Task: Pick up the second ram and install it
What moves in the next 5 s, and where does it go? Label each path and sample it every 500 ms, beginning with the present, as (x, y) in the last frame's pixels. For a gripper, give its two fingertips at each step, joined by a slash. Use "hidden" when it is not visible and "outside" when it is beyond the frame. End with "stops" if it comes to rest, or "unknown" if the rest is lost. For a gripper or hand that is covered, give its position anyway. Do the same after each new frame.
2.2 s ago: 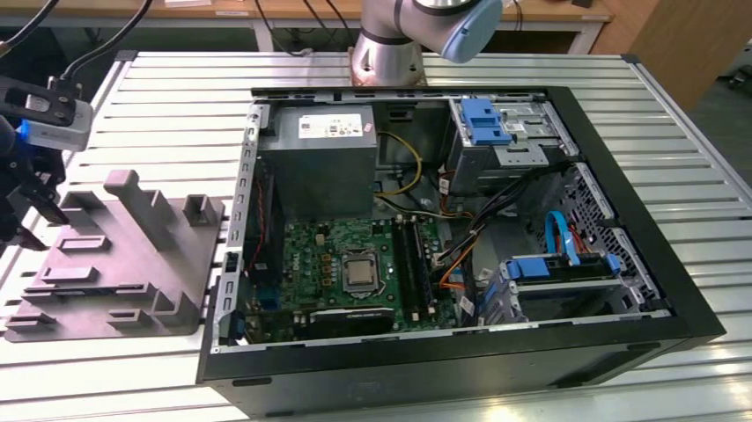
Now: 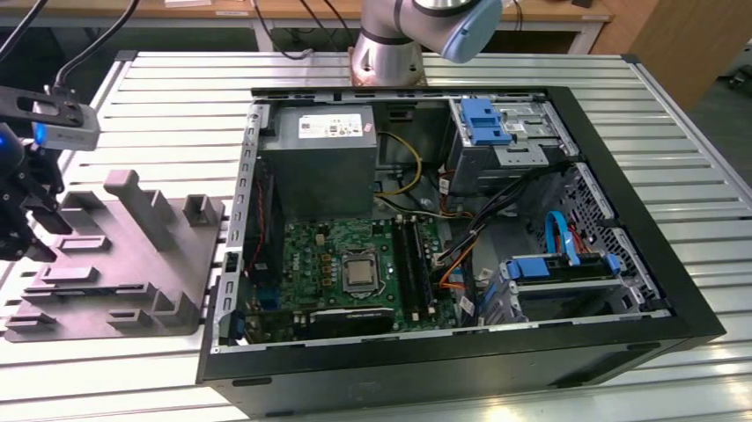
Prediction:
gripper: (68, 245)/(54, 271) (68, 251)/(55, 277) (67, 258)/(55, 284) (68, 262)/(57, 288) (72, 263)/(61, 289) (73, 265)/(63, 291) (77, 266)/(66, 292) (81, 269)/(71, 294) (80, 271)/(70, 297) (82, 275)/(72, 300) (86, 278)/(76, 303)

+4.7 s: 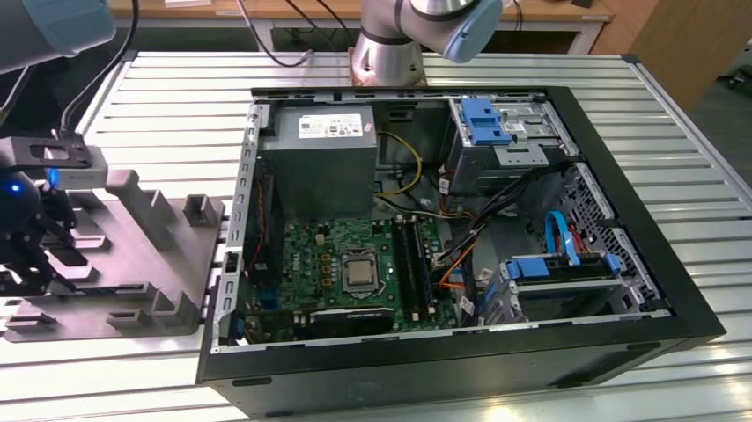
gripper: (84, 276)/(74, 301) (88, 279)/(78, 304) (88, 279)/(79, 304) (84, 281)/(75, 306) (86, 284)/(77, 309) (89, 286)/(80, 310) (90, 286)/(81, 311) (91, 287)/(82, 312) (92, 289)/(83, 313) (90, 294)/(86, 308) (88, 295)/(85, 304)

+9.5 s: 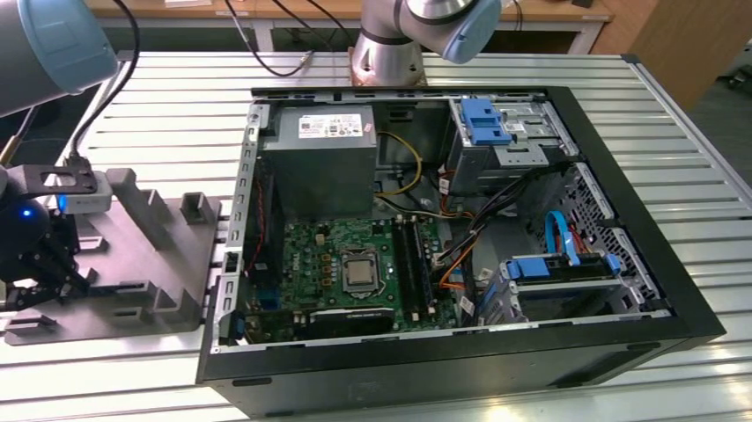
RAM stick: (86, 292) (85, 292) (85, 292) (82, 290) (76, 286) (69, 279) (60, 272) (49, 263) (38, 253) (26, 244) (14, 232)
gripper: (87, 300)/(86, 301) (87, 300)/(86, 301) (87, 300)/(86, 301) (84, 298)/(83, 299) (79, 294)/(78, 295) (72, 289)/(71, 290) (61, 280)/(60, 282) (49, 272)/(49, 273) (37, 263)/(36, 264) (24, 253)/(23, 254) (10, 243)/(9, 244)

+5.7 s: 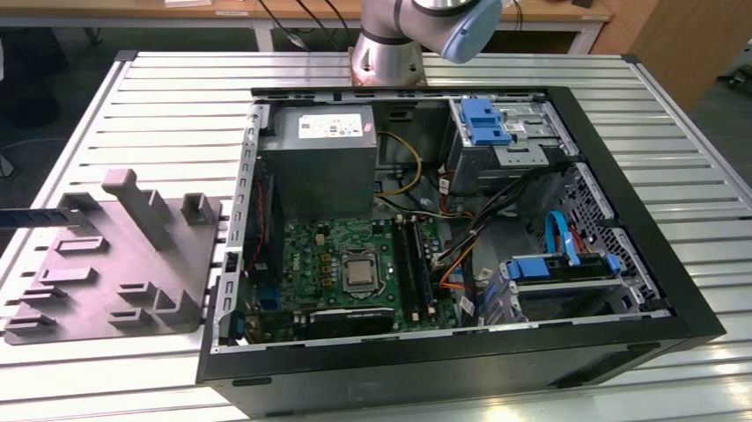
RAM stick: (0, 218) (0, 208) (0, 196) (0, 182) (0, 168) (0, 159) (0, 155) (0, 150) stops

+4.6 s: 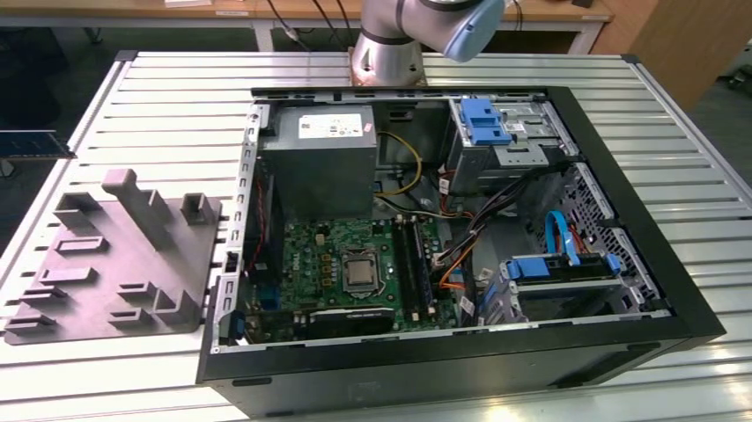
RAM stick: (0, 145) (2, 145) (9, 144) (22, 144) (34, 144) (47, 143) (60, 143) (70, 143) (81, 143) (92, 143) (101, 143)
gripper: outside outside (0, 157)/outside (17, 156)/(16, 157) (29, 155)/(28, 157) (41, 155)/(40, 156) (51, 154)/(50, 156) (62, 154)/(61, 155) (73, 154)/(72, 155) (84, 153)/(83, 154) (93, 153)/(92, 154)

